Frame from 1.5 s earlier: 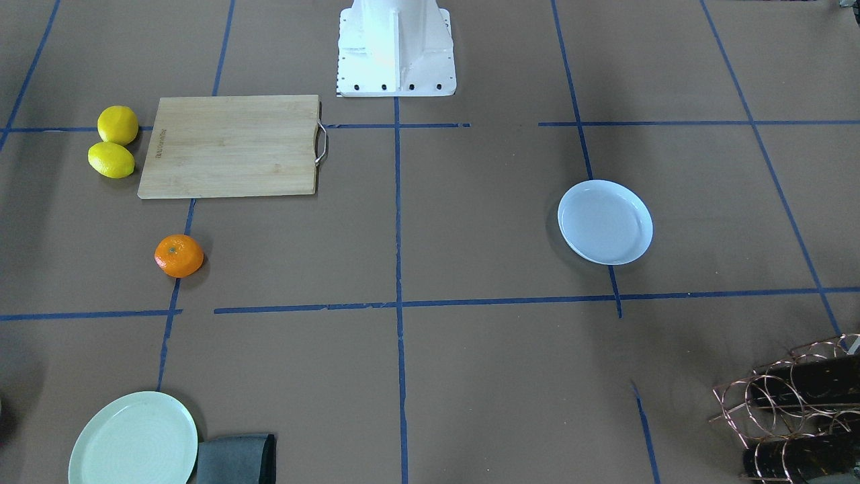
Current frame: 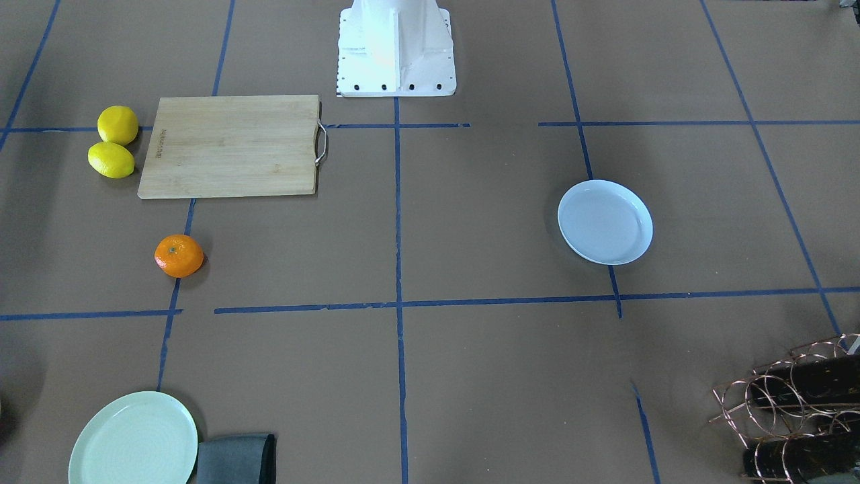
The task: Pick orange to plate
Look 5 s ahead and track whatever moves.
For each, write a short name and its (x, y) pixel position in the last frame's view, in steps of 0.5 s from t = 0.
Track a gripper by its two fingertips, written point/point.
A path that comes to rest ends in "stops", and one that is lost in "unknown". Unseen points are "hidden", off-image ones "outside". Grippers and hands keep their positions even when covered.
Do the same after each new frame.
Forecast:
pale blue plate: (605, 222) (605, 222) (605, 222) (605, 222) (605, 222) (603, 223) (600, 224) (596, 225) (509, 245) (443, 258) (426, 254)
robot's left gripper: outside outside/(822, 185) (768, 227)/(721, 214) (691, 231)/(664, 229) (667, 229)/(641, 228) (660, 229)/(641, 229) (652, 230)/(647, 229) (637, 225)/(636, 225) (579, 237)/(577, 237) (477, 249)/(475, 249) (446, 238)/(445, 238)

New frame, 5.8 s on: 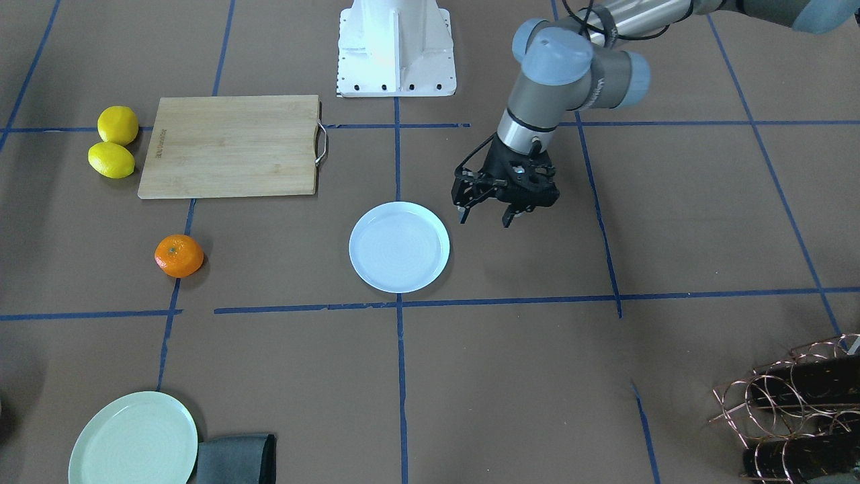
orange: (179, 255) (179, 255) (179, 255) (179, 255) (179, 255) (179, 255) (181, 255) (183, 255) (237, 254) (309, 253) (380, 252)
robot's left gripper: (512, 226)/(474, 220) (723, 240)/(660, 222) outside outside outside stops
robot's right gripper: outside outside outside (8, 201)/outside (94, 224)/(33, 242) (183, 245)/(129, 259) (200, 251)/(148, 264) (207, 259)/(157, 271) (229, 264)/(188, 274) (335, 260)/(293, 265) (413, 262)/(373, 263)

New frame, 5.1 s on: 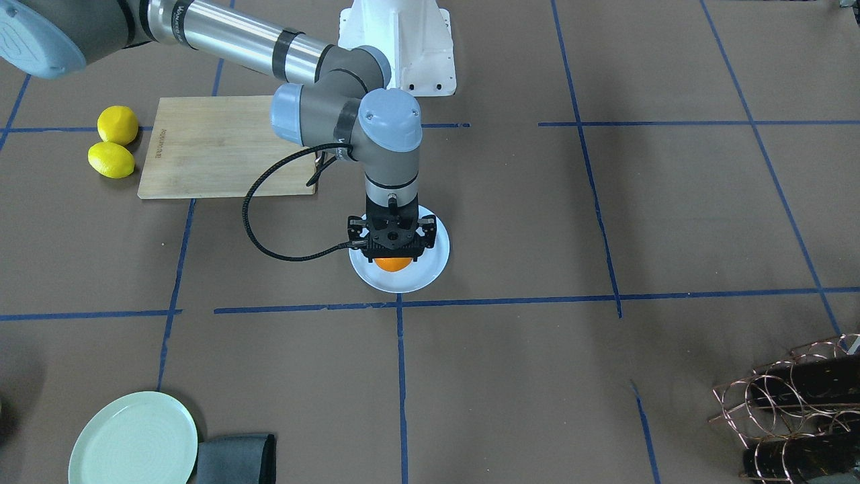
robot's right gripper: (415, 261)/(376, 262) (418, 258)/(379, 258) (423, 253)/(374, 254) (325, 242)/(265, 250) (90, 241)/(15, 262) outside outside outside stops

